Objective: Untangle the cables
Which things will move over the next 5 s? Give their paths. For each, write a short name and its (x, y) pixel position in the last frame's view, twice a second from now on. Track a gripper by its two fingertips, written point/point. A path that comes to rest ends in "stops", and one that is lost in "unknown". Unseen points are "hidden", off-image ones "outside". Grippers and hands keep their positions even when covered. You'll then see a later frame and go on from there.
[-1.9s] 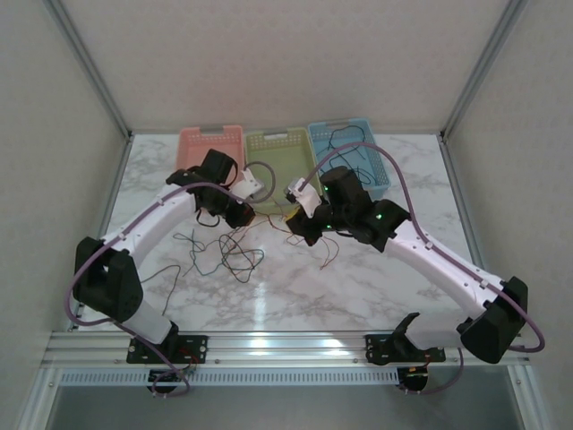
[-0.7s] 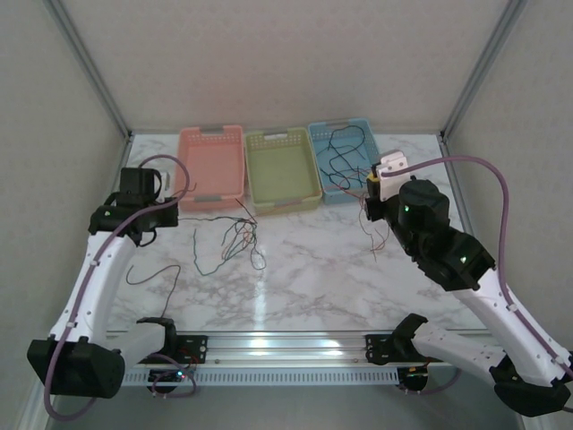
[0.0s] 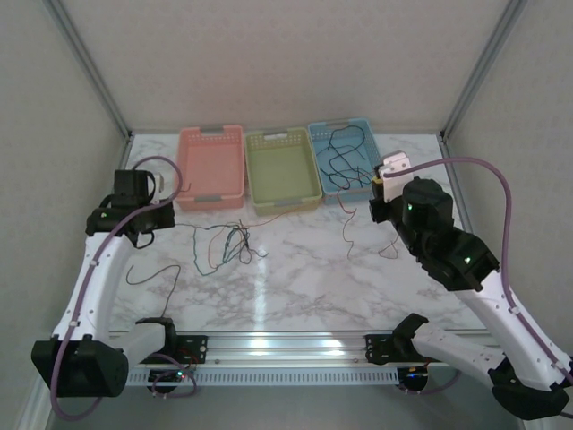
red cable: (347, 213) (326, 220) (325, 221) (325, 221) (325, 221) (321, 218) (329, 217) (320, 179) (292, 139) (280, 116) (280, 138)
red cable: (216, 231) (225, 242) (230, 243) (231, 244) (231, 244) (235, 240) (222, 236) (217, 239) stops
long black cable: (218, 237) (236, 247) (240, 247) (241, 247) (241, 247) (242, 246) (232, 239) stops
short black cable: (241, 245) (248, 254) (248, 254) (248, 254) (248, 254) (248, 254) (243, 248) stops
left gripper: (171, 213)/(171, 217) (220, 214)/(220, 229) (269, 198)/(281, 217) (291, 204)/(304, 226) (300, 211)/(306, 221) (288, 206)/(290, 211) (208, 208)/(208, 211) (196, 220)/(196, 223) (193, 231)/(193, 235) stops
right gripper: (373, 178)/(373, 183) (335, 185)/(336, 189) (330, 186)/(331, 190) (329, 186)/(330, 190) (329, 186)/(330, 190) (331, 187)/(332, 191) (347, 181)/(348, 185) (329, 137)/(330, 141) (302, 84)/(303, 88) (273, 57)/(273, 61) (274, 94)/(274, 97)

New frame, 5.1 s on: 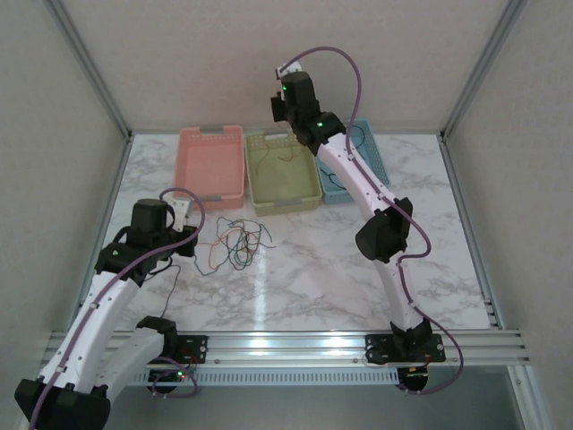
red cable: (280, 144) (285, 160) (288, 172) stops
red cable: (215, 242) (215, 242) (215, 241) (214, 238) (207, 236) (209, 233) (218, 232) (235, 228) (256, 225) (263, 225) (263, 225)
green cable: (245, 239) (245, 239) (246, 240) (245, 248) (235, 263) (235, 265) (238, 261) (247, 236) (258, 238) (256, 229) (256, 230)
long black cable: (230, 241) (230, 241) (231, 243) (235, 251) (235, 261) (235, 261) (235, 257) (240, 241) (251, 241) stops
short black cable: (243, 246) (243, 246) (243, 247) (241, 255) (234, 267) (233, 270) (231, 269) (233, 266) (237, 267) stops
left gripper: (194, 236)/(194, 239) (195, 236)/(195, 240) (196, 232)/(196, 236) (199, 213)/(200, 218) (195, 201)/(196, 205) (197, 197)/(198, 202) (187, 197)/(201, 206) (170, 220)/(207, 229) (194, 218)/(227, 225) (216, 209)/(244, 215) (236, 202)/(250, 204)
right gripper: (275, 103)/(275, 107) (271, 126)/(272, 136) (268, 157)/(269, 171) (267, 207)/(264, 224) (245, 225)/(235, 250) (211, 235)/(208, 254) (212, 227)/(210, 234) (238, 181)/(239, 185) (244, 174)/(244, 179) stops

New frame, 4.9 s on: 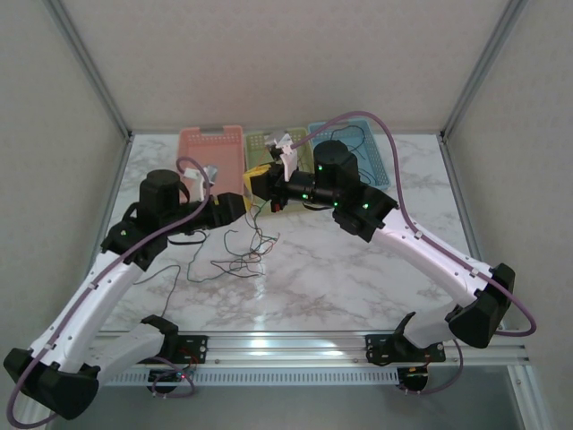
red cable: (262, 225) (264, 224) (262, 223) (266, 220) (303, 220) (315, 194) (385, 161) (412, 167) (363, 203) (313, 239) (293, 233)
green cable: (256, 230) (258, 228) (258, 228) (264, 232) (323, 252) (342, 247) (342, 252) (342, 244) (342, 246) stops
long black cable: (250, 239) (250, 237) (248, 238) (236, 237) (223, 241) (218, 242) (218, 242) (232, 228) (227, 237) (221, 247) (219, 252)
left gripper: (235, 202)/(250, 203) (244, 204)/(253, 207) (246, 206)/(248, 209) (226, 212)/(227, 215) (192, 218)/(193, 222) (180, 220)/(181, 224) (177, 220)/(178, 224) (170, 220)/(171, 224) (167, 218)/(168, 221) (165, 215)/(166, 219) (164, 214)/(164, 218)
right gripper: (244, 174)/(244, 178) (244, 173)/(244, 177) (244, 172)/(244, 177) (263, 169)/(264, 174) (330, 165)/(330, 169) (352, 131)/(352, 135) (441, 96)/(445, 95) (555, 110)/(560, 108) (449, 154)/(453, 154) (342, 198)/(345, 200) (295, 177)/(297, 181)

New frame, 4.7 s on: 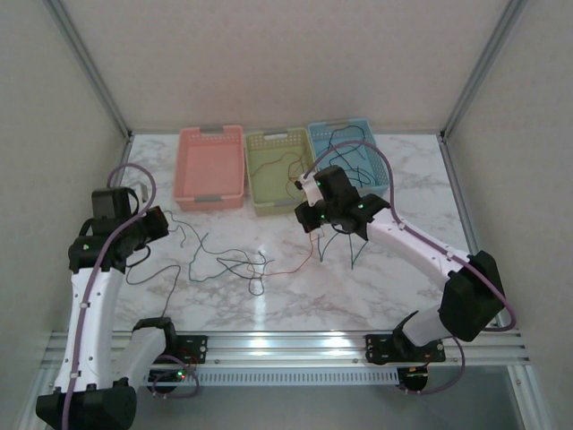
red cable: (294, 254) (292, 220) (289, 194) (285, 197) (282, 193) (281, 192) (281, 183) (282, 165) (285, 159) (284, 169) (284, 169)
short black cable: (243, 264) (243, 264) (243, 264) (243, 264) (243, 264) (243, 264) (245, 261) (249, 257) stops
right gripper: (300, 215)/(302, 219) (292, 152)/(293, 156) (282, 114)/(282, 118) (270, 146)/(273, 156) (276, 173)/(278, 186) (276, 204)/(277, 216) (270, 197)/(271, 204) (269, 154)/(269, 158) (270, 129)/(270, 137) (281, 151)/(281, 167) (316, 193)/(317, 210)

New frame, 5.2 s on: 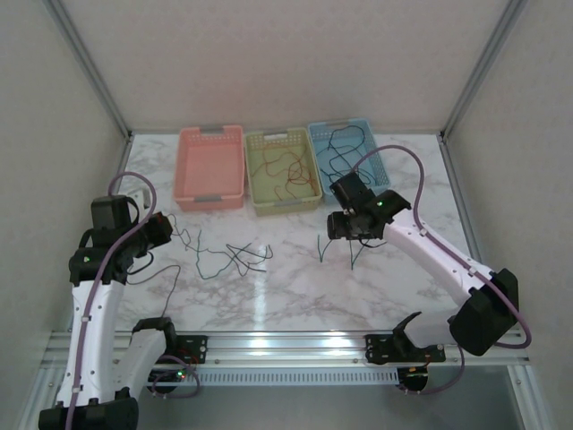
green cable: (342, 249) (342, 249) (341, 248) (290, 172) (230, 139) (214, 149) (203, 175) stops
long black cable: (212, 247) (212, 247) (212, 247) (212, 247) (212, 247) (212, 247) (212, 247) (213, 230) (214, 223) stops
left gripper: (167, 219)/(168, 222) (167, 219)/(168, 222) (167, 219)/(168, 222) (168, 220)/(169, 224) (169, 221)/(170, 225) (169, 221)/(170, 225) (169, 221)/(170, 225) (171, 195)/(172, 199) (175, 183)/(177, 187) (181, 182)/(182, 185) (183, 183)/(184, 187)
right gripper: (329, 220)/(331, 236) (341, 236)/(342, 251) (338, 239)/(338, 243) (302, 172)/(302, 176) (246, 136)/(245, 139) (228, 146)/(227, 150) (223, 138)/(218, 153) (232, 159)/(224, 174) (214, 183)/(205, 208) (194, 192)/(187, 215) (186, 197)/(183, 205)

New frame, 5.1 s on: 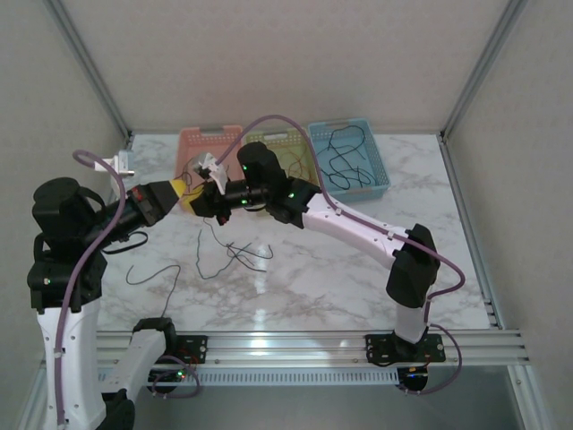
long black cable: (213, 219) (227, 212) (304, 168) (333, 141) (345, 137) (345, 149) (345, 161) stops
short black cable: (251, 255) (251, 255) (251, 255) (251, 255) (251, 255) (251, 255) (251, 255) (251, 255) (251, 255) (250, 255) (248, 226)
left gripper: (183, 184)/(184, 187) (158, 196)/(185, 189) (159, 208)/(188, 198) (162, 213)/(190, 203) (163, 216)/(191, 207) (164, 218)/(192, 209) (165, 220)/(193, 212) (161, 223)/(189, 216) (157, 227)/(184, 221) (154, 230)/(180, 225) (154, 230)/(180, 225)
right gripper: (185, 198)/(184, 203) (242, 146)/(241, 150) (341, 33)/(340, 38) (338, 36)/(338, 41) (335, 58)/(335, 64) (332, 92)/(333, 100) (329, 127)/(330, 136) (303, 170)/(307, 181) (272, 216)/(279, 227) (251, 253)/(255, 257) (256, 224)/(259, 228)

